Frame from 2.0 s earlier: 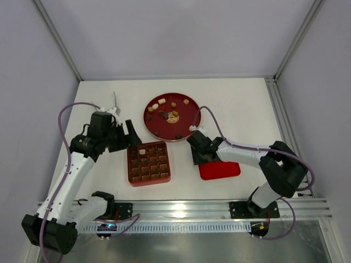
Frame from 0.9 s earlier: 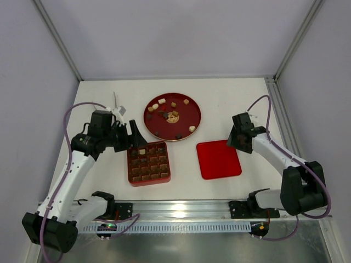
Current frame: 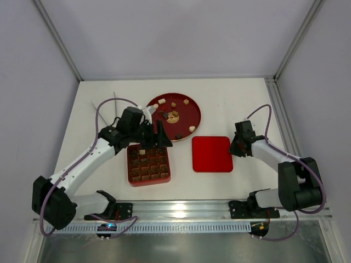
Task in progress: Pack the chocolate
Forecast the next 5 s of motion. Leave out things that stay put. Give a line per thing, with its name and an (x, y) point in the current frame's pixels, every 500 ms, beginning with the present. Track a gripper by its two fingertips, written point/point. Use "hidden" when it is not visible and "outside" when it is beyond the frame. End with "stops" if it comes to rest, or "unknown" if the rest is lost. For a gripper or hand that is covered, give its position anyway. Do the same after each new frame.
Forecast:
red square lid: (212, 154) (211, 150) (210, 155) (211, 156) (210, 152) (210, 151) (210, 149) (207, 150) (199, 139) (197, 137) (194, 140)
robot's left gripper: (160, 147)/(172, 145) (177, 146)/(188, 143) (183, 148)/(193, 146) (184, 151)/(194, 150) (188, 151)/(198, 149) (192, 152)/(200, 149) (199, 147)/(201, 147) (199, 147)/(200, 147) (191, 138)/(191, 137) (187, 136)/(188, 135) (184, 138)/(185, 138)
robot's right gripper: (230, 152)/(232, 153) (230, 153)/(230, 153) (230, 157)/(230, 157) (230, 158)/(231, 158) (231, 154)/(231, 154) (229, 153)/(229, 153) (228, 152)/(228, 152) (224, 149)/(232, 152) (206, 143)/(222, 138) (187, 162)/(199, 148) (192, 159)/(199, 148)

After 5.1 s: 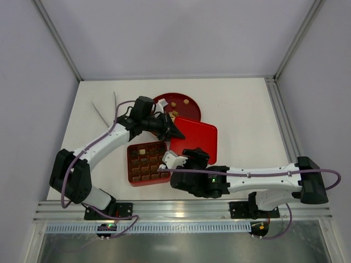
red square lid: (194, 140) (192, 143) (191, 142) (194, 142) (207, 133) (194, 141) (185, 143) (181, 143) (180, 149) (178, 159) (178, 158)
red compartmented chocolate box: (149, 163) (149, 163) (149, 163) (149, 163) (149, 163) (149, 163) (149, 163) (154, 163) (161, 164) stops
robot's left gripper: (184, 138)/(184, 138) (183, 142)/(183, 141) (179, 143)/(185, 137) (164, 127)/(173, 119) (130, 122)/(133, 120) (116, 160)/(116, 160) (124, 156)/(124, 156) (132, 158)/(132, 158) (139, 157)/(139, 157) stops
robot's right gripper: (192, 158)/(198, 148) (191, 151)/(192, 148) (191, 149)/(192, 148) (193, 148)/(194, 147) (203, 138)/(205, 137) (196, 142)/(197, 142) (189, 143)/(190, 143) (187, 143)/(187, 143) (185, 147)/(185, 147) (183, 156)/(183, 156) (183, 154)/(183, 155)

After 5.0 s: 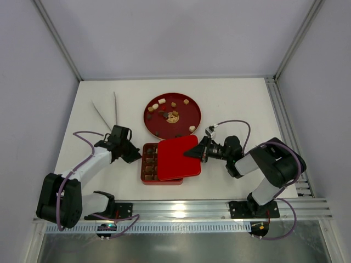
red square lid: (178, 158) (171, 155) (166, 156) (167, 157) (169, 159) (171, 159) (173, 159) (174, 159) (176, 159) (179, 159) (180, 160)
robot's right gripper: (183, 154)/(183, 155) (176, 151)/(176, 152) (170, 153)/(171, 153) (171, 153)/(172, 154) (174, 156)/(175, 158) (176, 156)/(177, 159) (177, 156)/(179, 158) (179, 157)/(181, 159) (180, 156)/(183, 158) (184, 156)/(186, 159) (186, 159)/(189, 163)

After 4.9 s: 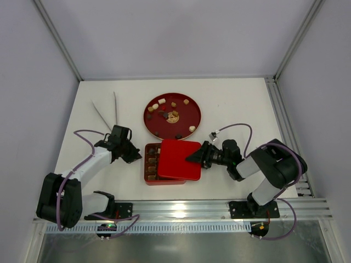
red square lid: (179, 160) (181, 161) (178, 163) (177, 161) (174, 159) (172, 158) (170, 158) stops
robot's right gripper: (185, 158)/(189, 162) (184, 154)/(189, 156) (182, 156)/(187, 159) (181, 154)/(187, 157) (179, 152)/(185, 156) (176, 151)/(184, 155) (174, 151)/(183, 154) (172, 151)/(183, 154) (170, 153)/(184, 155) stops

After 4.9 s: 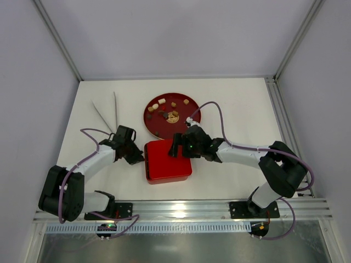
robot's right gripper: (169, 154)/(185, 155) (169, 154)/(185, 154) (168, 153)/(185, 154) (168, 152)/(185, 152) (168, 152)/(185, 152) (167, 151)/(185, 150) (166, 151)/(184, 149) (165, 150)/(184, 148) (165, 149)/(183, 148) (162, 151)/(180, 149) (162, 151)/(180, 149)

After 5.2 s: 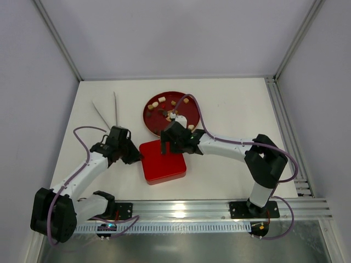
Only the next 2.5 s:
red square lid: (162, 159) (165, 159) (167, 159) stops
robot's left gripper: (141, 159)/(143, 158) (143, 158)/(144, 157) (146, 157)/(148, 156) (149, 156)/(151, 155) (139, 152)/(147, 148) (131, 133)/(142, 131)
robot's right gripper: (163, 151)/(181, 149) (166, 154)/(184, 154) (173, 165)/(189, 166) (176, 168)/(193, 170) (185, 158)/(203, 157) (207, 126)/(227, 127)

